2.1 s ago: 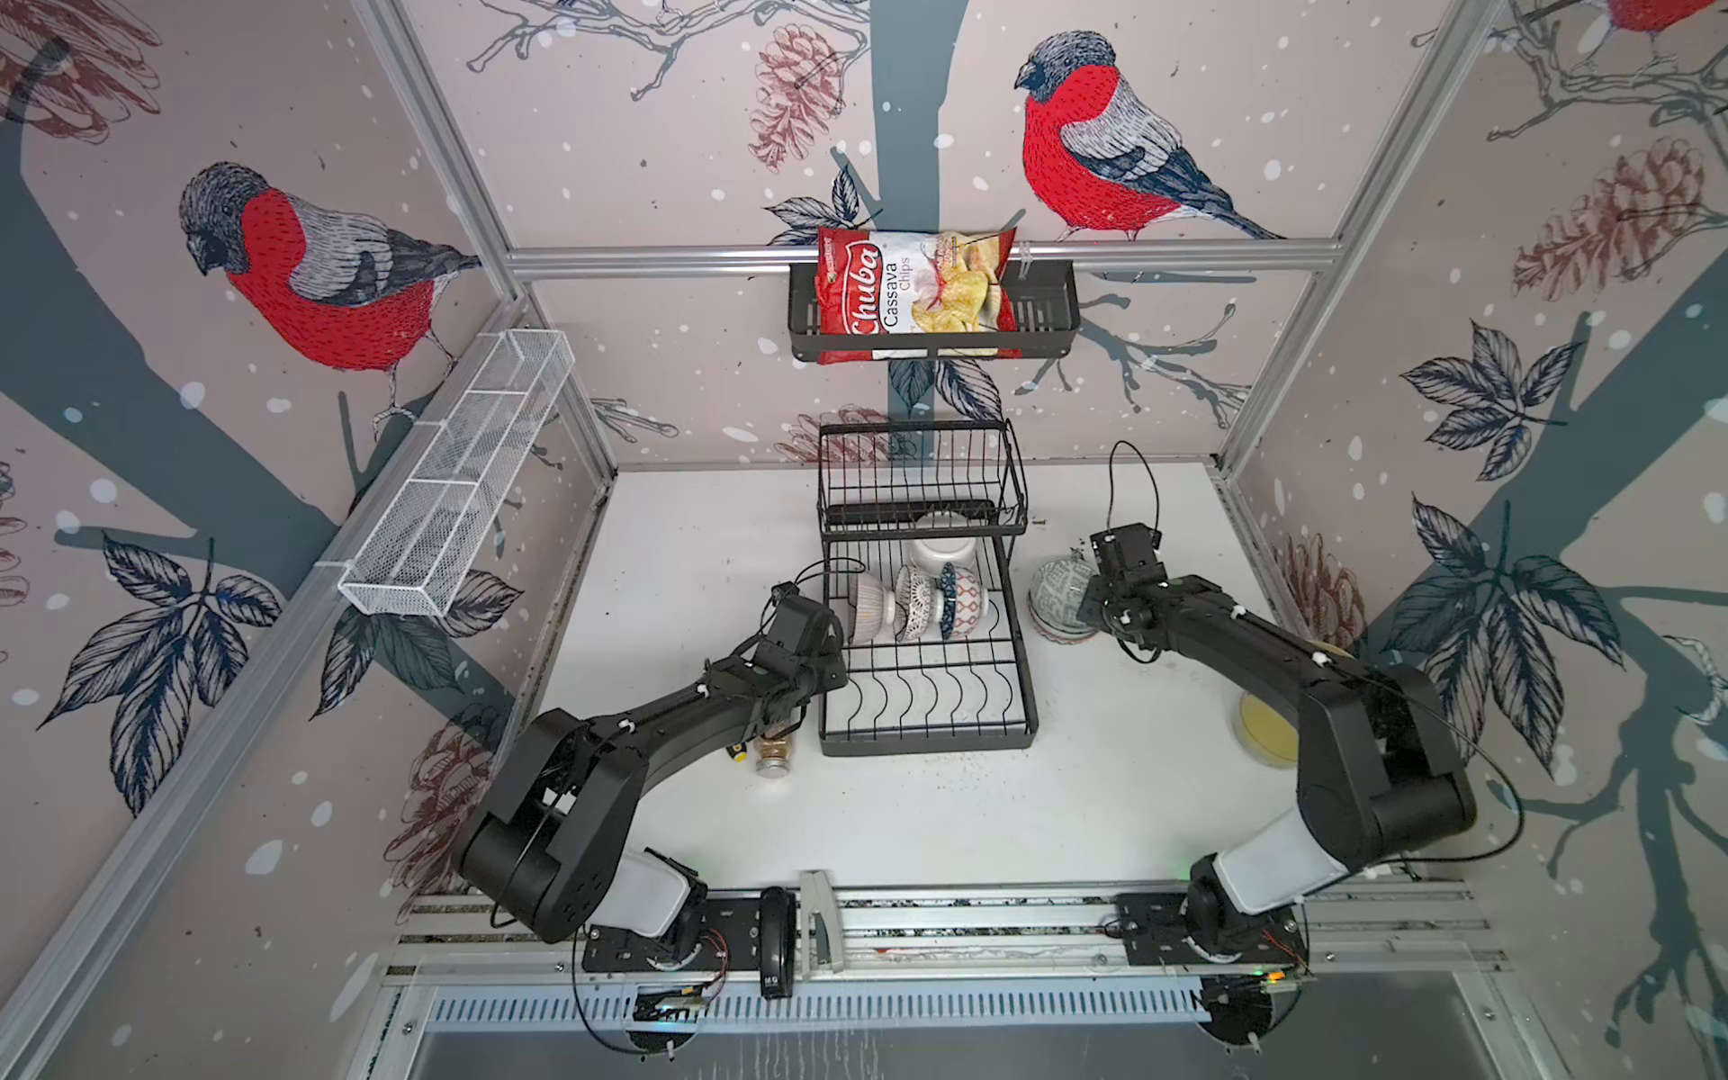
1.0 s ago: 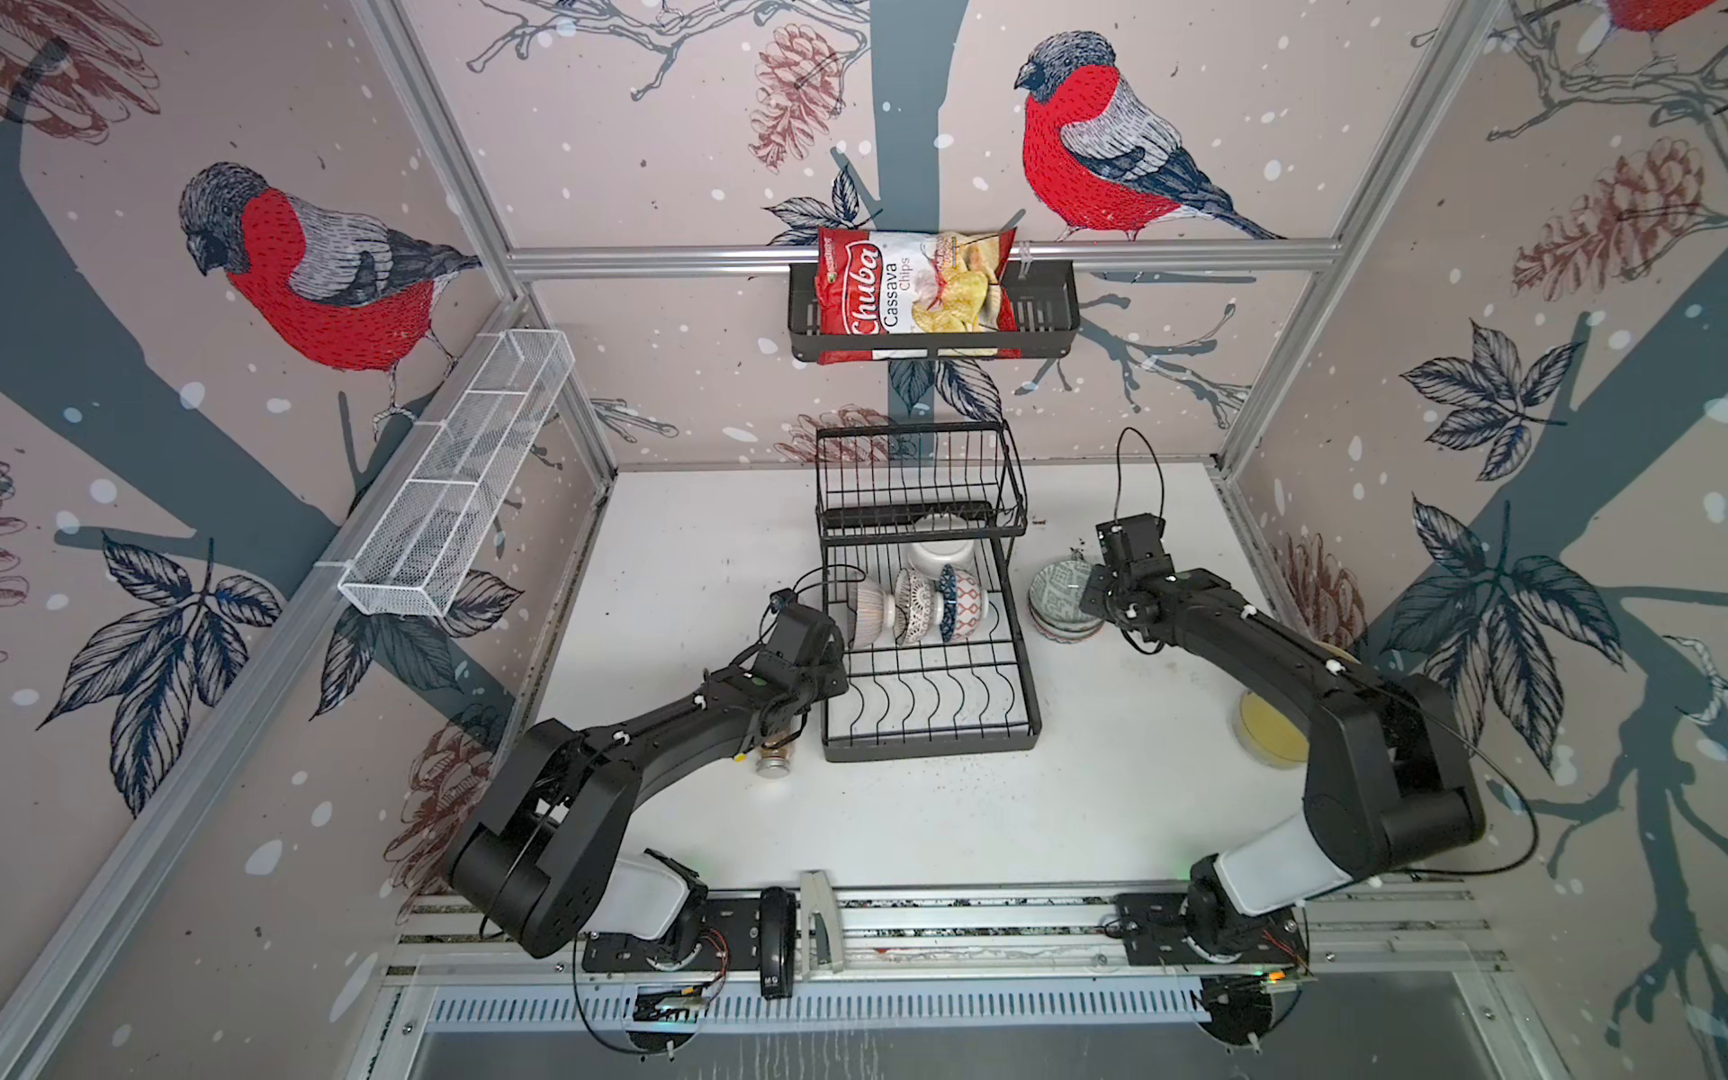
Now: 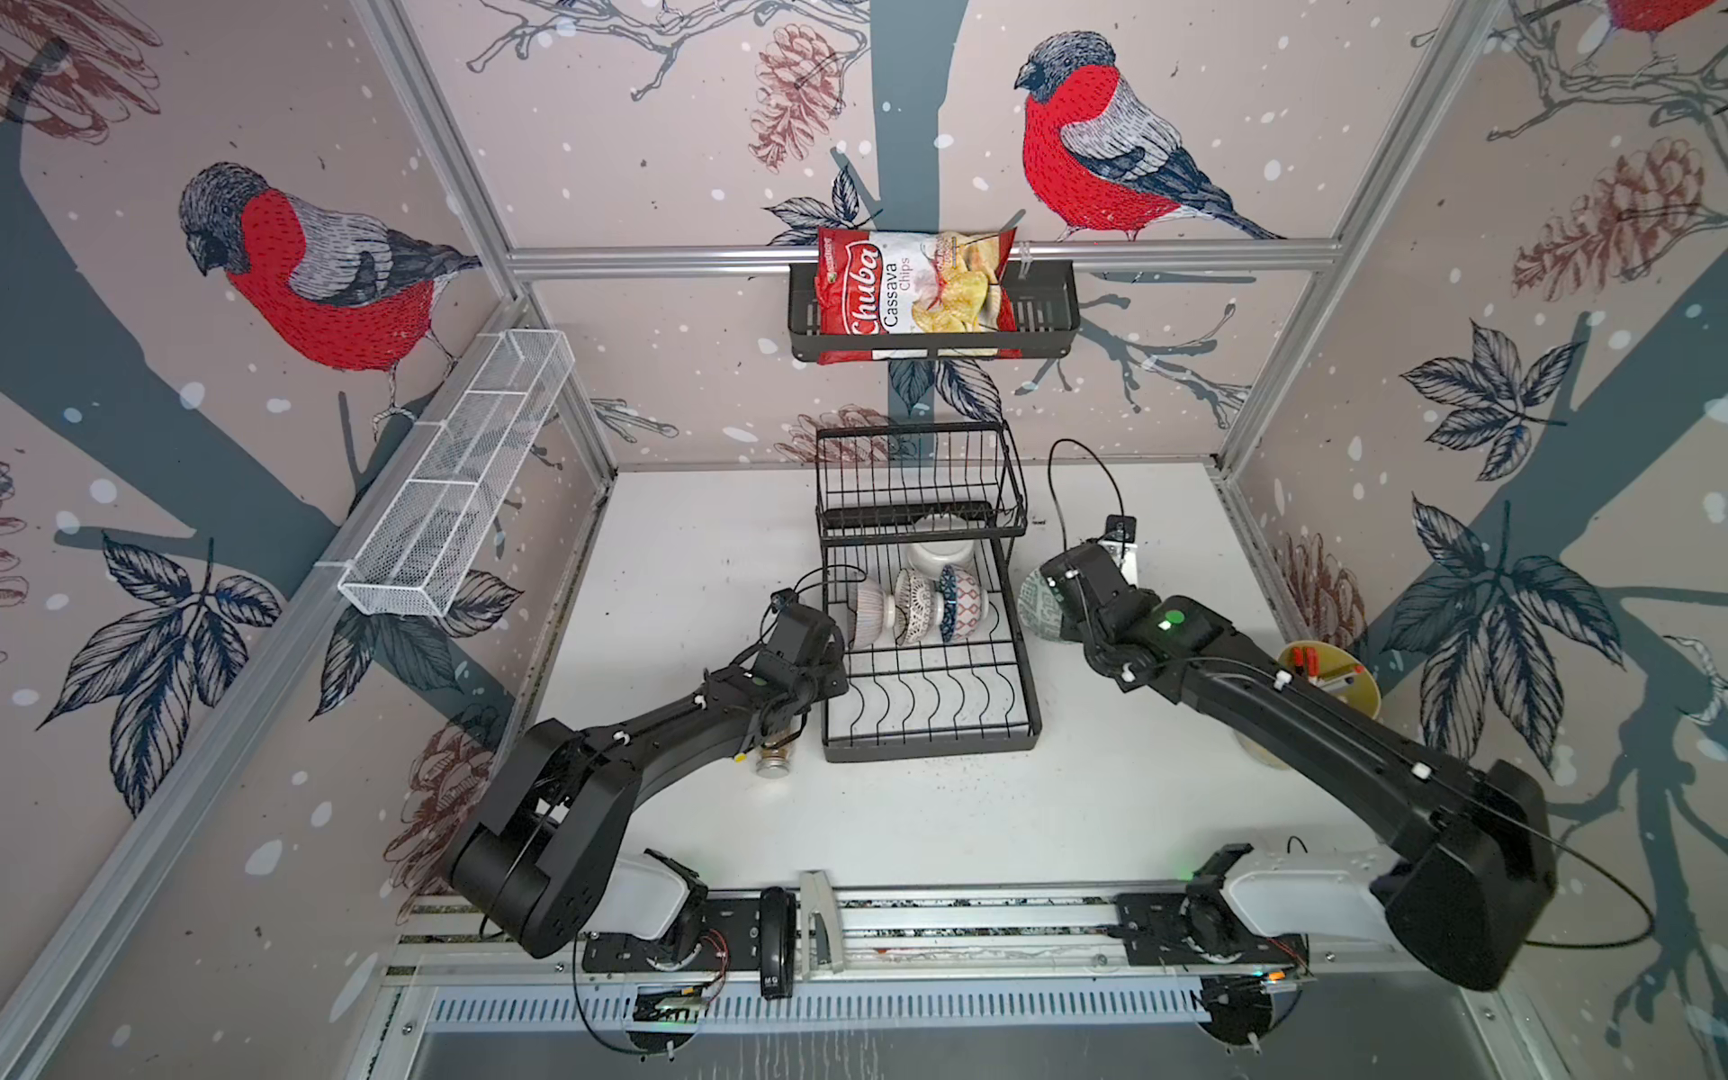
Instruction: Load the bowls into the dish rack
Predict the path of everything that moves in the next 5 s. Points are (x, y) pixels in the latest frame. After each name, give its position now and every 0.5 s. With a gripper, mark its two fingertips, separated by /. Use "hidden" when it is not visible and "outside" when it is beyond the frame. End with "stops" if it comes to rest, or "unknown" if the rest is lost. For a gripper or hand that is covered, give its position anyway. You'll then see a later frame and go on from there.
green patterned bowl: (1048, 602) (1009, 641) (977, 672) stops
robot's right gripper: (1101, 596)/(1106, 597) (1055, 620)/(1059, 620) (1030, 650)/(1033, 649) (1019, 653)/(1022, 651) (1012, 646)/(1015, 645) (1004, 644)/(1007, 642) (988, 649)/(990, 648) (978, 653)/(979, 651) (968, 663)/(974, 657) (962, 674)/(979, 660) (957, 683)/(991, 658)

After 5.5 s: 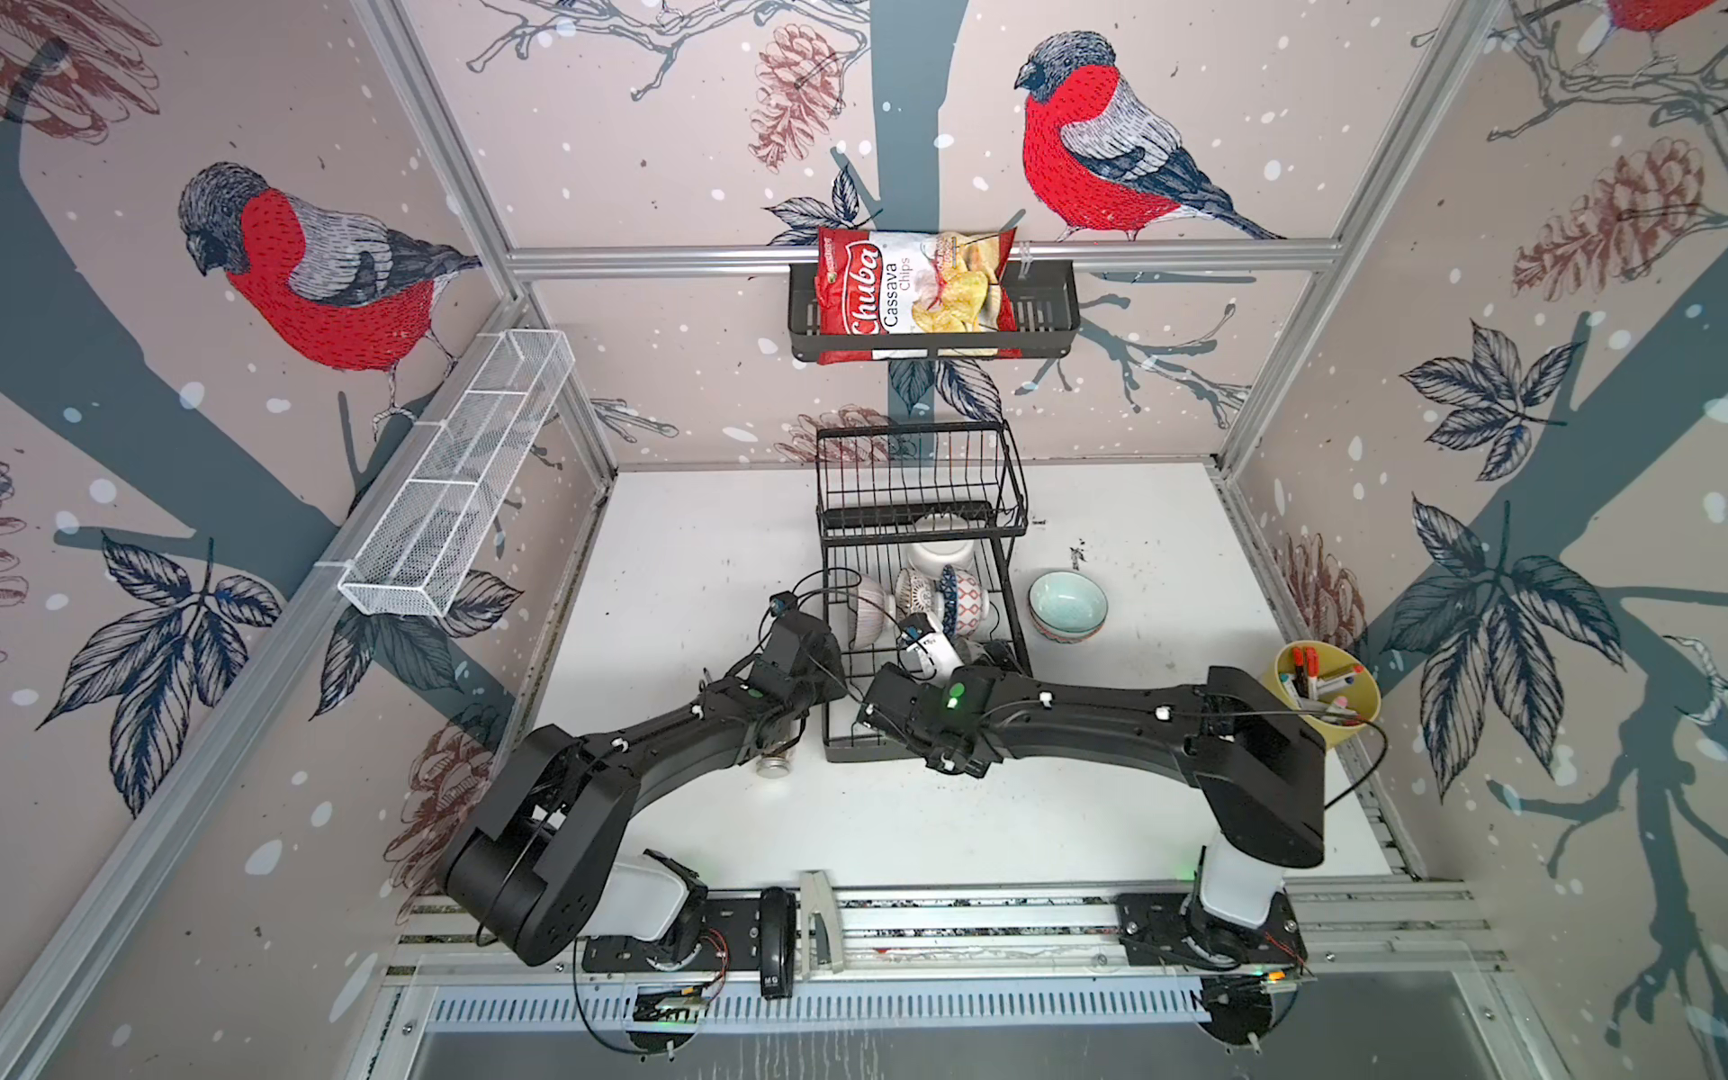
robot's right gripper: (951, 678)/(1003, 646) (942, 666)/(1007, 635) (973, 647)/(1045, 628) (1031, 635)/(1105, 635) (1068, 622)/(1140, 636) (1088, 609)/(1154, 630) (1092, 603)/(1144, 623) (1092, 607)/(1120, 619) (1091, 612)/(1104, 617) stops

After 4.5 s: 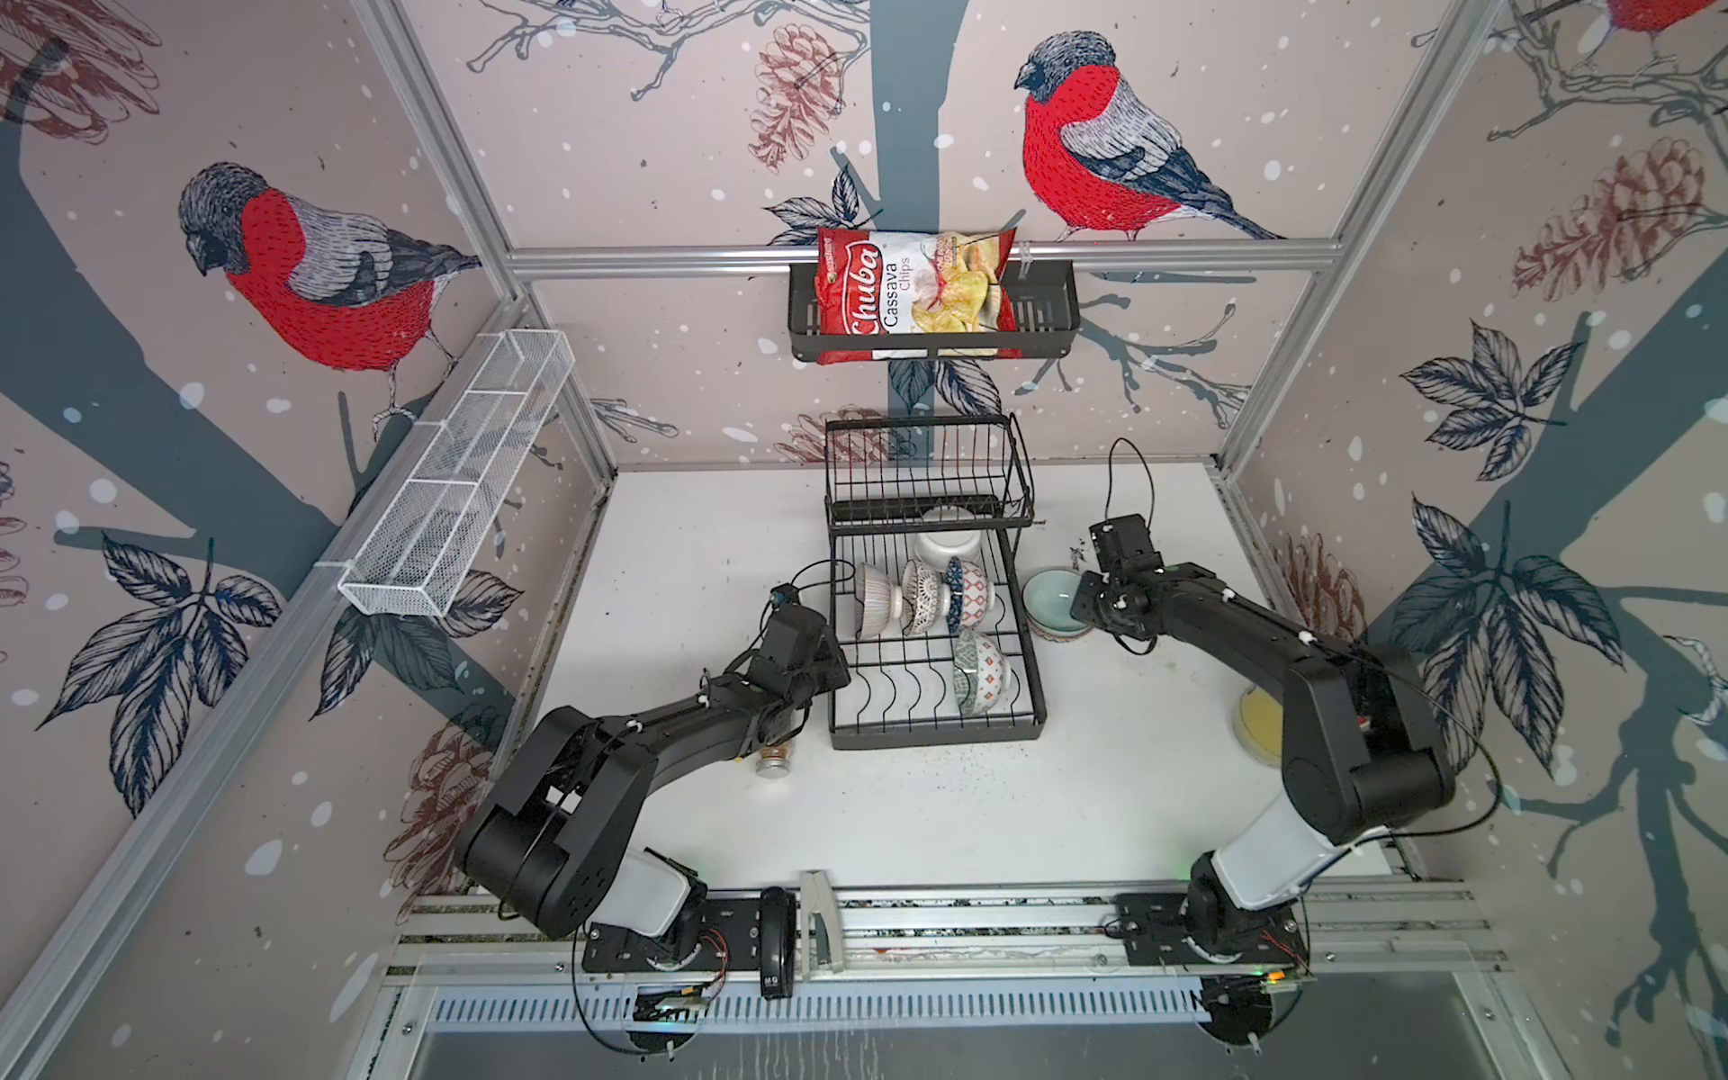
pale teal bowl: (1061, 602) (1061, 599) (1067, 591) (1068, 588) (1069, 584) (1058, 590) (1021, 599) (973, 607) (932, 629) hidden hidden
robot's right gripper: (1093, 610)/(1097, 611) (1095, 606)/(1099, 608) (1102, 597)/(1106, 599) (1108, 588)/(1112, 590) (1110, 584)/(1114, 586) (1100, 586)/(1105, 587) (1070, 590)/(1074, 590) (1016, 593)/(1021, 592) (968, 614)/(972, 613) (957, 632)/(961, 631) (956, 634)/(959, 632)

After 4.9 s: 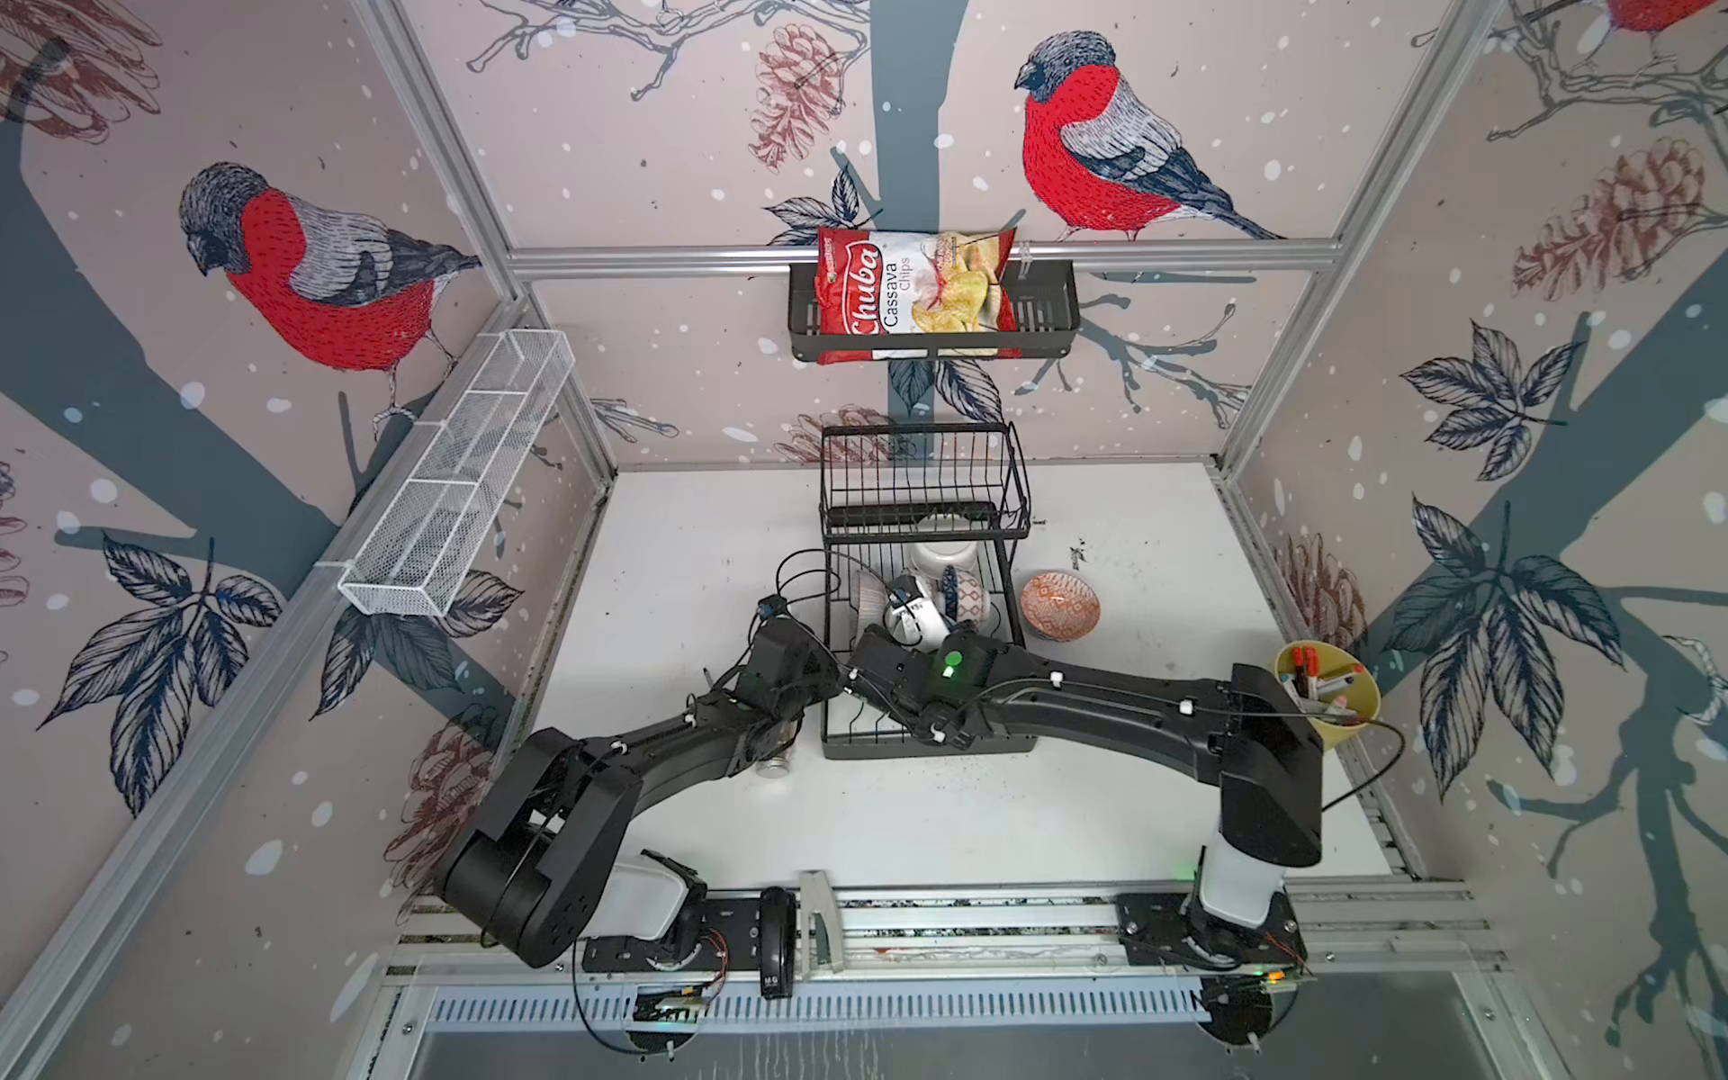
robot's left gripper: (827, 663)/(838, 659) (821, 663)/(859, 646) (779, 660)/(831, 635) (732, 656)/(781, 626) (724, 666)/(770, 633) stops
robot's right gripper: (954, 633)/(958, 632) (955, 633)/(959, 631) (953, 638)/(957, 636) (950, 645)/(953, 643) (955, 644)/(958, 642) (949, 649)/(952, 646) (937, 656)/(939, 653) (926, 662)/(928, 660) (916, 671)/(918, 669) (925, 665)/(927, 663) (942, 658)/(945, 655)

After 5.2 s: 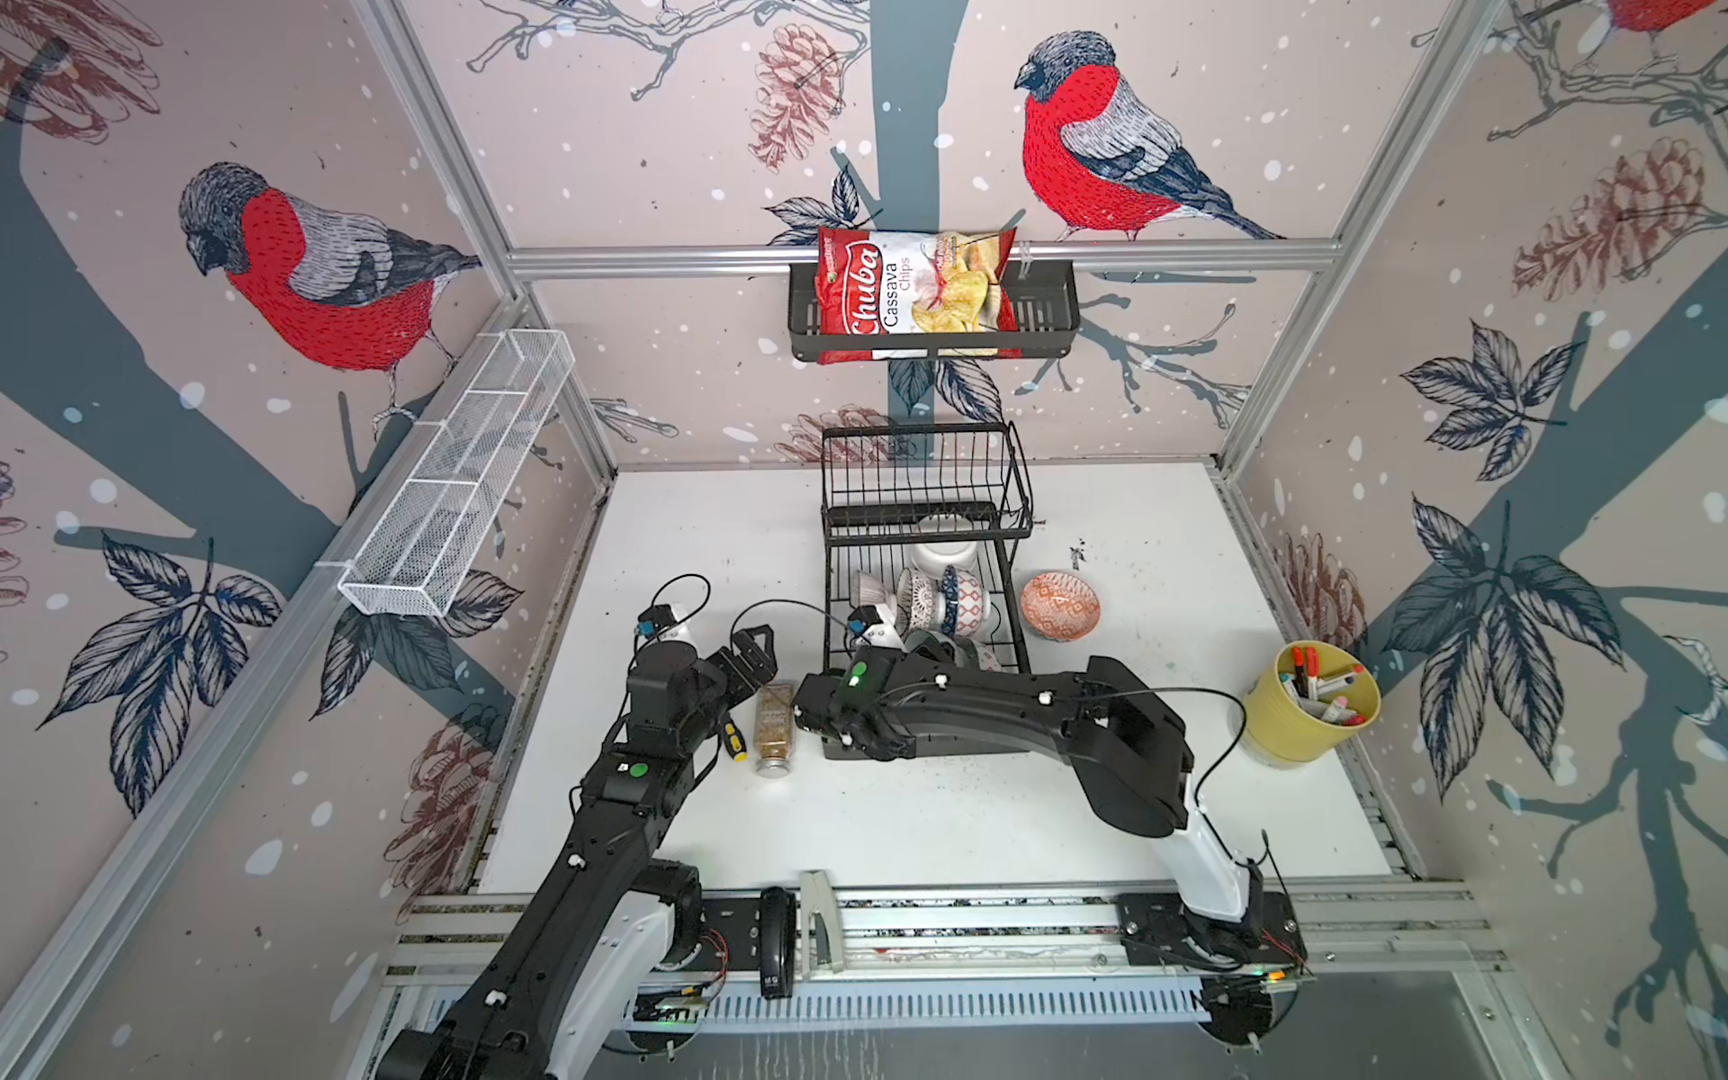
robot's right gripper: (946, 650)/(949, 648) (943, 646)/(946, 643) (943, 642)/(945, 639) (924, 652)/(926, 650) (911, 665)/(912, 662) (907, 679)/(913, 667) (907, 694)/(927, 664) (895, 702)/(931, 659) (897, 685)/(947, 645) (928, 637)/(988, 611) (1029, 637)/(1072, 638)

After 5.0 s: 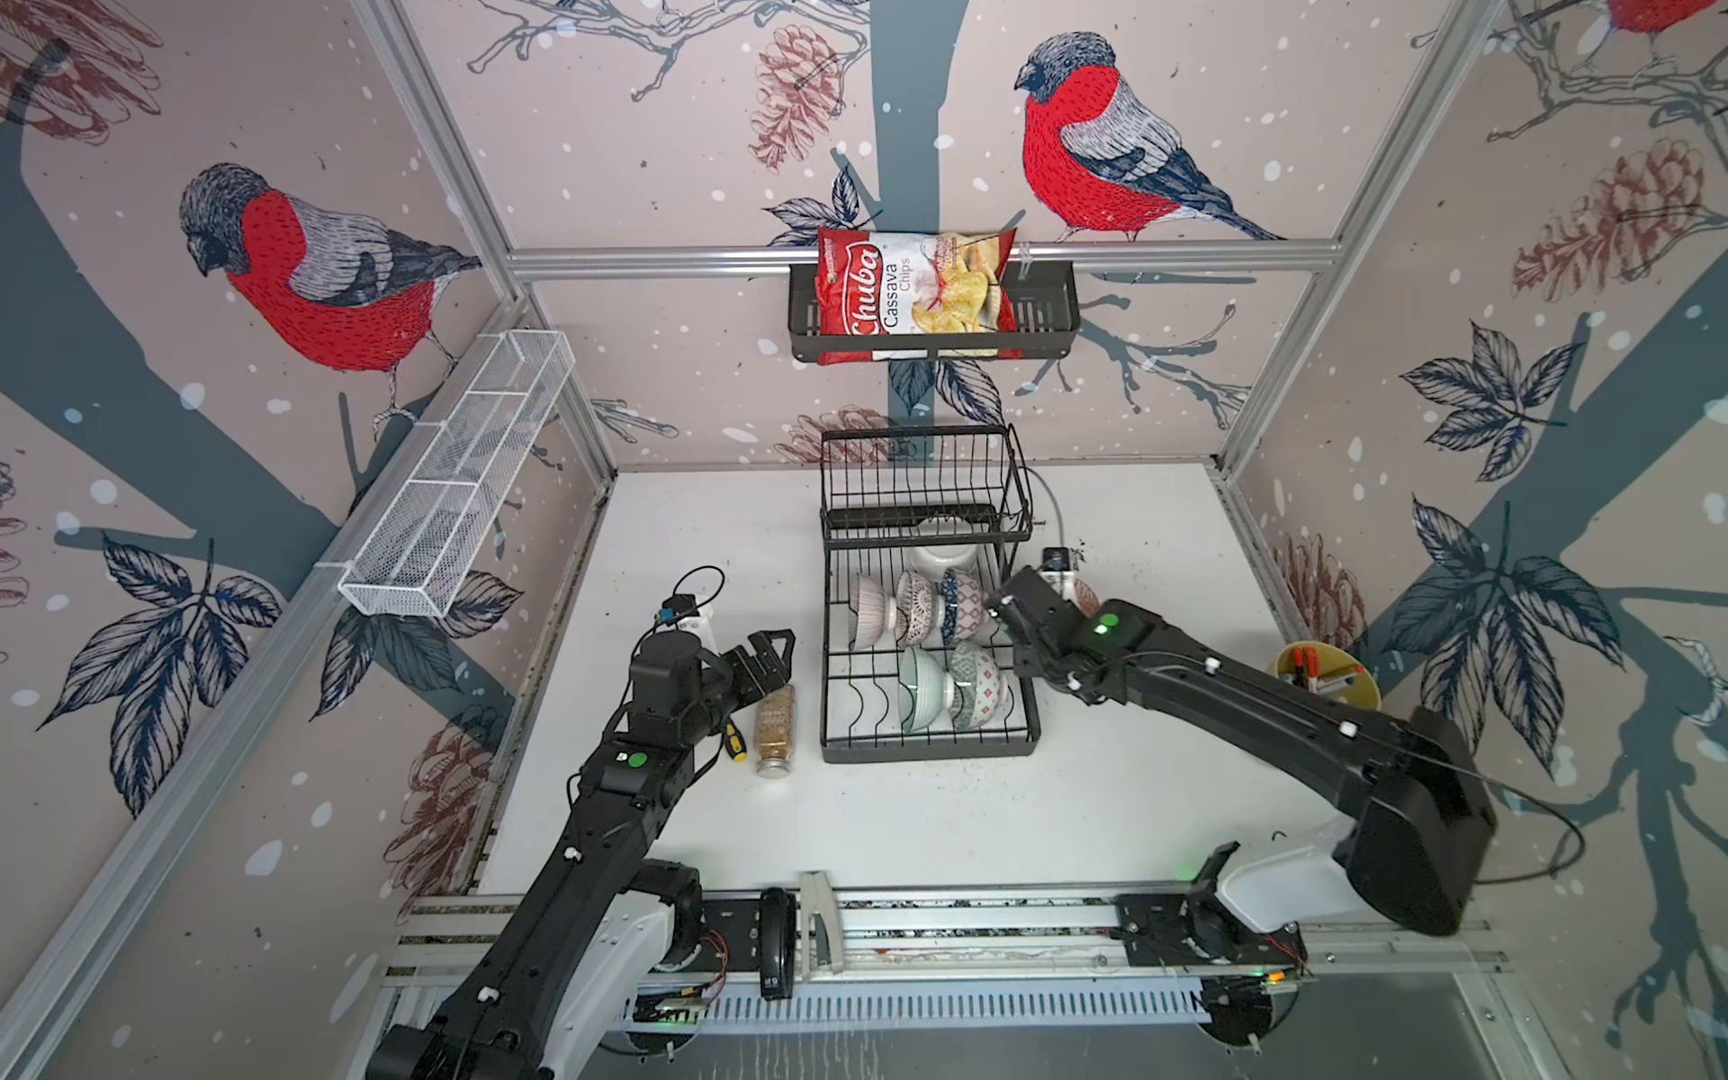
green patterned bowl: (975, 686) (975, 686) (975, 686) (975, 686) (975, 686) (975, 686) (975, 686) (983, 683) (1018, 672) (1055, 652) (1064, 645)
pale teal bowl: (921, 686) (921, 686) (921, 686) (921, 686) (921, 686) (921, 686) (921, 686) (932, 688) (967, 683) (1007, 669) (1018, 664)
orange patterned bowl: (1058, 605) (1058, 605) (1058, 605) (1056, 605) (1053, 602) (1080, 583) (1104, 572) (1120, 567) (1129, 567) (1127, 575) (1110, 583)
black wire dish rack: (929, 597) (929, 597) (929, 597) (929, 597) (929, 597) (929, 597) (929, 597) (934, 597) (959, 591) (987, 582) (994, 578)
robot's left gripper: (744, 658)/(792, 634) (770, 688)/(820, 668) (777, 700)/(826, 680) (785, 704)/(836, 686) (786, 707)/(837, 690) (798, 712)/(852, 698) (820, 726)/(876, 717) (838, 728)/(896, 721) (877, 710)/(934, 706) (923, 696)/(979, 697) (933, 689)/(989, 692)
robot's right gripper: (1029, 637)/(1072, 638) (1087, 621)/(1126, 634) (1078, 621)/(1106, 631) (1081, 622)/(1096, 628) (1087, 615)/(1091, 616) (1114, 596)/(1118, 598) (1147, 581)/(1151, 583) (1165, 577)/(1170, 578) (1174, 577)/(1179, 578) (1174, 582)/(1179, 583) (1154, 587)/(1159, 588)

